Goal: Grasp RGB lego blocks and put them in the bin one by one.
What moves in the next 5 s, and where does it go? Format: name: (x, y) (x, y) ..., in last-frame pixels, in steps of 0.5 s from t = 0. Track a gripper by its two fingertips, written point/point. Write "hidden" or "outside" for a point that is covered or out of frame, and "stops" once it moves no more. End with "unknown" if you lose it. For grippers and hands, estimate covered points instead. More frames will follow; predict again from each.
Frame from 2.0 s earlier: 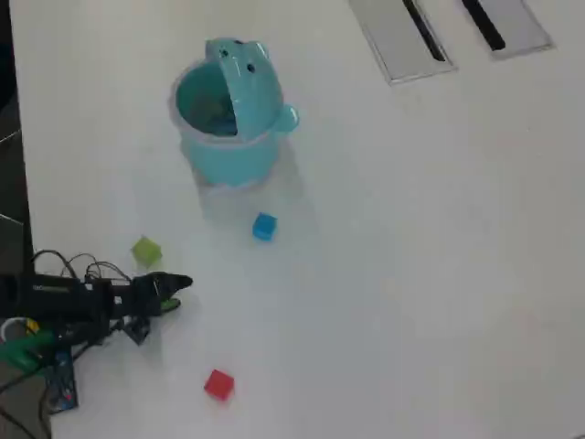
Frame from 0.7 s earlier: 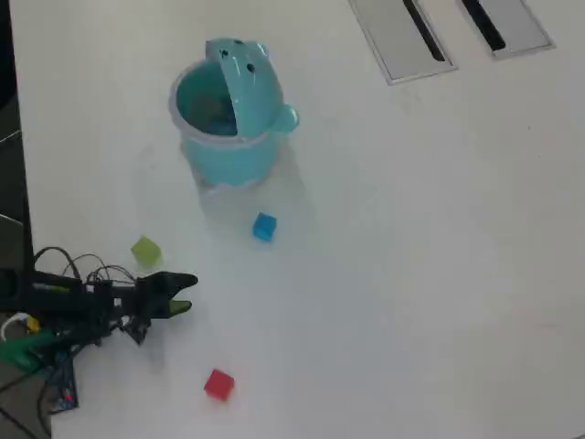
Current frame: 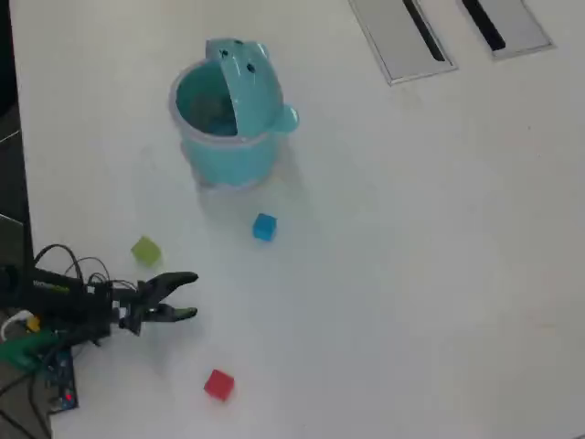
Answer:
red block: (219, 385) (219, 385) (219, 385) (219, 385) (219, 385) (219, 385) (219, 385) (219, 385) (219, 385) (219, 385) (219, 356)
gripper: (199, 280)/(196, 302) (199, 321)/(188, 345) (194, 337)/(179, 360) (194, 337)/(180, 360) (198, 338)/(185, 361) (212, 351)/(199, 373) (235, 370)/(222, 393) (235, 372)/(223, 395) (237, 378)/(226, 399) (236, 384)/(228, 399) (240, 355)/(233, 370)

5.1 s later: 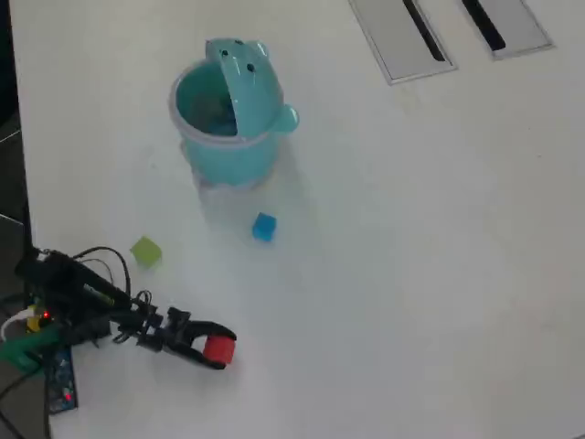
red block: (218, 349) (205, 306) (202, 280) (195, 235) (188, 185) (186, 141) (191, 106) (204, 105) (219, 123) (228, 134) (228, 134)
gripper: (239, 344)/(232, 359) (223, 296)/(221, 312) (215, 268)/(217, 283) (206, 226)/(211, 239) (188, 168)/(198, 179) (185, 115)/(197, 121) (195, 97)/(208, 101) (199, 85)/(212, 90) (203, 82)/(218, 89) (190, 88)/(210, 99) (167, 94)/(188, 106)

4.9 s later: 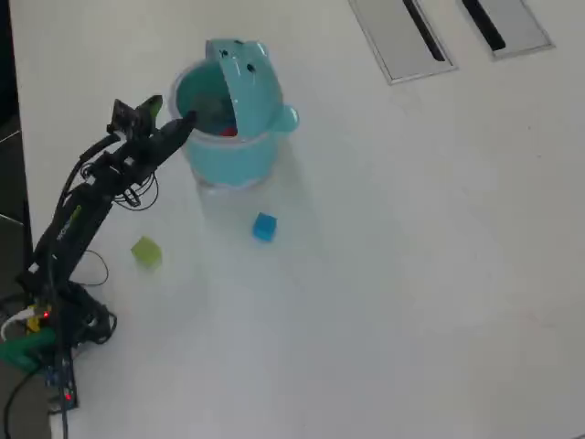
gripper: (168, 92)/(190, 104) (158, 119)/(180, 130) (148, 145)/(169, 155) (141, 176)/(162, 186) (145, 207)/(164, 218) (142, 225)/(160, 236) (135, 234)/(153, 244) (135, 234)/(153, 243) (136, 237)/(154, 246) (138, 240)/(155, 248) (144, 241)/(156, 246)

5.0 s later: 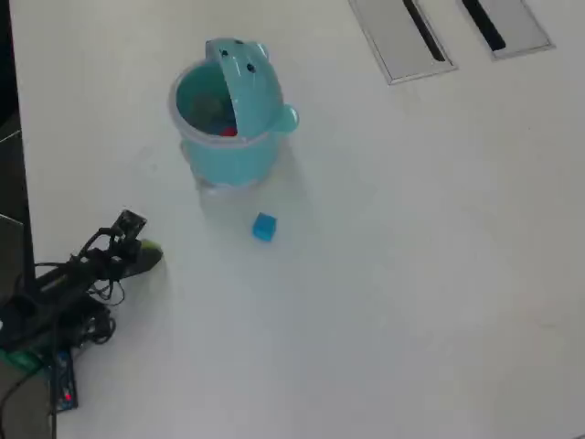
green block: (148, 252) (146, 203) (145, 147) (156, 75) (200, 94) (208, 125) hidden hidden hidden hidden hidden
gripper: (144, 241)/(156, 246) (141, 189)/(153, 196) (138, 133)/(151, 142) (147, 60)/(162, 68) (193, 77)/(206, 85) (195, 86)/(208, 92) (192, 86)/(207, 90) (200, 125)/(215, 132) (227, 170)/(241, 184) (237, 196)/(251, 209) (248, 202)/(262, 215)

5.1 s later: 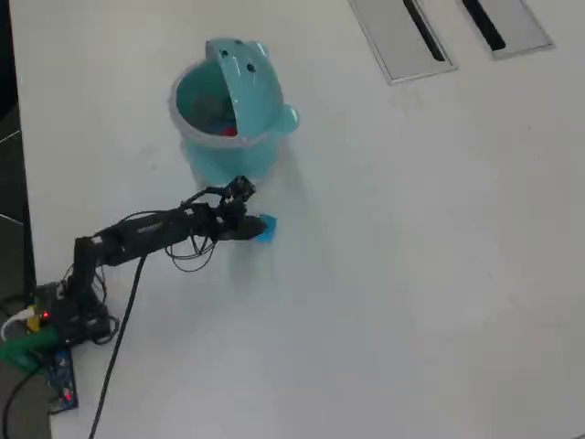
blue block: (264, 227) (264, 227) (265, 225) (267, 218) (265, 206) (246, 188) (228, 161) (218, 131) (209, 102) (203, 84) hidden
gripper: (250, 206)/(263, 219) (256, 210)/(269, 223) (257, 215)/(270, 228) (267, 210)/(274, 220) (270, 194)/(277, 205) (250, 177)/(258, 188) (224, 148)/(234, 159) (183, 92)/(197, 101) (180, 67)/(194, 74) (210, 72)/(224, 79) (202, 73)/(220, 82)

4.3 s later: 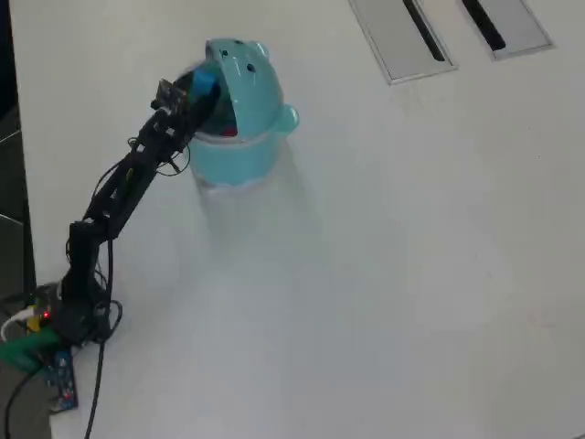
gripper: (199, 69)/(212, 76) (207, 74)/(225, 82) (194, 77)/(213, 86) (191, 85)/(210, 99) (192, 93)/(211, 112) (192, 111)/(209, 132) (194, 149)/(210, 169) (204, 195)/(216, 213) (202, 225)/(212, 242) (187, 241)/(196, 258) (186, 248)/(194, 264)

